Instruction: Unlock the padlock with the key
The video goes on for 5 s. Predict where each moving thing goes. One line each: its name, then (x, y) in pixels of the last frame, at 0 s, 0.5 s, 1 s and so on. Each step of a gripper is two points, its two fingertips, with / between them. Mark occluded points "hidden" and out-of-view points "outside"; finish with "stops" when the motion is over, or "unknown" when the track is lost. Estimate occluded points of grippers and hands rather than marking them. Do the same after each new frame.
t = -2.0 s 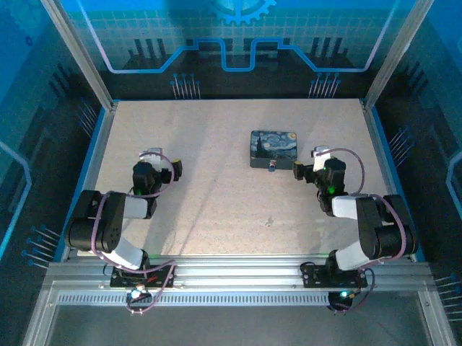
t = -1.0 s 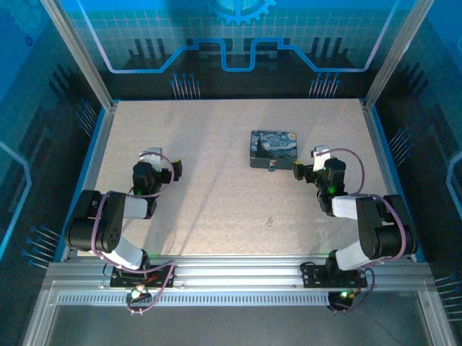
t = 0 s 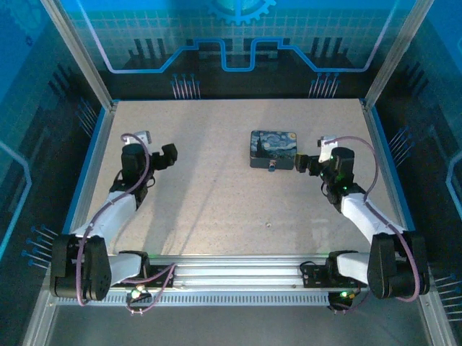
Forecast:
Starry Night tin box: (274, 149) (274, 149) (274, 149) (274, 149) (275, 150) (271, 153) (260, 163) (247, 176) (243, 180) stops
small blue padlock: (271, 168) (271, 168) (271, 168) (271, 168) (274, 168) (269, 171) (258, 182) (243, 195) (238, 199) stops
robot's left gripper: (147, 152)/(170, 146) (178, 160)/(196, 150) (215, 154)/(229, 146) (244, 149)/(255, 143) (251, 152)/(261, 146) (250, 154)/(260, 149) (238, 165)/(248, 160) (221, 175)/(234, 170) (216, 175)/(230, 170) (202, 170)/(217, 165) (198, 179)/(212, 173)
robot's right gripper: (300, 154)/(325, 152) (298, 151)/(319, 156) (293, 148)/(311, 155) (287, 147)/(303, 153) (284, 146)/(299, 152) (279, 148)/(294, 153) (268, 163)/(283, 165) (253, 185)/(268, 184) (252, 188)/(270, 186) (268, 199)/(287, 200) (275, 216)/(287, 219)

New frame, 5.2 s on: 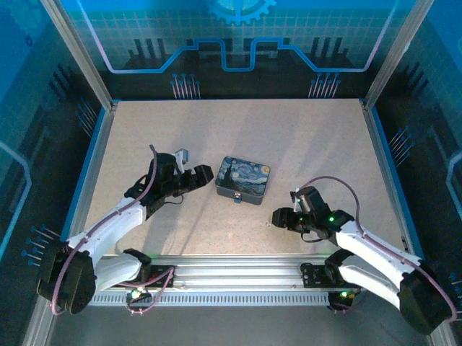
small silver key: (269, 222) hidden hidden hidden hidden hidden (246, 196) (238, 191) stops
robot's left gripper: (198, 179)/(212, 173) (198, 179)/(212, 173) (198, 179)/(213, 173) (198, 180)/(213, 173) (198, 180)/(213, 173) (205, 180)/(217, 175) (227, 175)/(233, 176) (237, 180)/(241, 181) stops
robot's right gripper: (273, 218)/(285, 221) (268, 223)/(276, 224) (269, 222)/(274, 223) (268, 222)/(272, 223) (266, 222)/(268, 222) (263, 214)/(263, 214) (249, 195)/(249, 195) (241, 189)/(242, 189) stops

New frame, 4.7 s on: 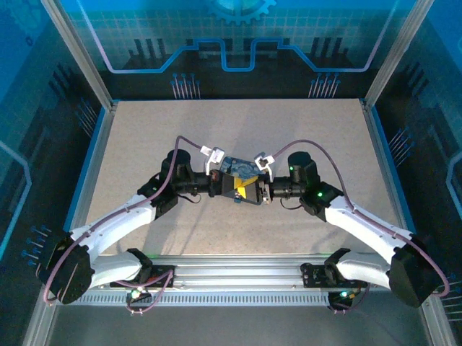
small silver key: (237, 192) (236, 192) (235, 191) (236, 191) (238, 192) (242, 193) (245, 191) (248, 187) (250, 184) stops
robot's left gripper: (241, 182)/(241, 182) (241, 180)/(241, 180) (240, 179)/(240, 179) (239, 178)/(239, 178) (239, 180)/(239, 180) (228, 173)/(238, 177) (216, 186)/(230, 190) (219, 196)/(233, 198) (224, 196)/(238, 199) (228, 191)/(242, 194) (229, 196)/(243, 200)
robot's right gripper: (239, 189)/(241, 187) (237, 190)/(239, 188) (237, 189)/(239, 188) (239, 189)/(239, 189) (242, 189)/(242, 189) (246, 196)/(247, 195) (251, 186)/(251, 186) stops

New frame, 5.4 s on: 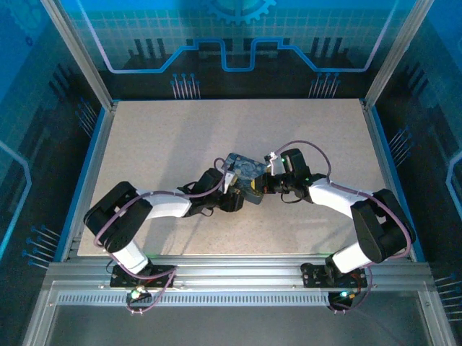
small silver key: (250, 183) (250, 183) (250, 183) (250, 183) (251, 183) (253, 181) (259, 181) (257, 203) (253, 206) (249, 203) (248, 199)
robot's left gripper: (229, 197)/(241, 201) (233, 196)/(243, 200) (237, 196)/(245, 198) (239, 198)/(246, 199) (239, 198)/(245, 199) (241, 197)/(246, 197) stops
robot's right gripper: (253, 185)/(254, 185) (253, 185)/(254, 185) (253, 185)/(254, 185) (253, 185)/(254, 185) (253, 185)/(254, 185) (256, 182)/(256, 182) (264, 184)/(264, 184) (261, 208)/(261, 207) (256, 210)/(257, 209) (253, 206)/(253, 205) (253, 204)/(253, 203)

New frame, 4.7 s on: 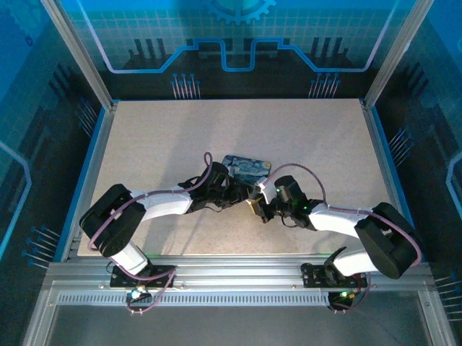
small silver key: (248, 202) (248, 197) (248, 196) (248, 197) (249, 199) (250, 200) (249, 199) (249, 197) (248, 195) (246, 192) (246, 190)
robot's right gripper: (252, 205)/(252, 205) (254, 203)/(254, 202) (253, 200)/(253, 200) (252, 199)/(252, 199) (255, 204)/(255, 203) (253, 204)/(254, 204) (253, 203)/(253, 203) (252, 201)/(252, 201) (251, 198)/(251, 197) (249, 195)/(250, 194) (248, 191)/(249, 191)

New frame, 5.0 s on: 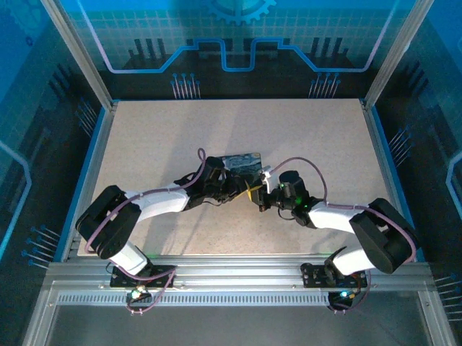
Starry Night tin box: (238, 174) (236, 172) (234, 174) (231, 177) stops
small silver key: (246, 190) (245, 189) (245, 195) (242, 202) (237, 204) (233, 206) stops
robot's left gripper: (244, 191)/(248, 189) (244, 191)/(248, 188) (245, 196)/(250, 192) (237, 203)/(248, 196) (220, 209)/(229, 200) (221, 206)/(227, 198) (223, 206)/(228, 198) (226, 203)/(229, 197) stops
robot's right gripper: (249, 191)/(249, 191) (248, 190)/(248, 190) (249, 196)/(249, 195) (245, 202)/(245, 202) (238, 204)/(238, 204) (234, 207)/(234, 207) (232, 207)/(233, 207) (231, 207)/(231, 207) (231, 206)/(231, 207) (229, 205)/(234, 207) (231, 202)/(241, 203)

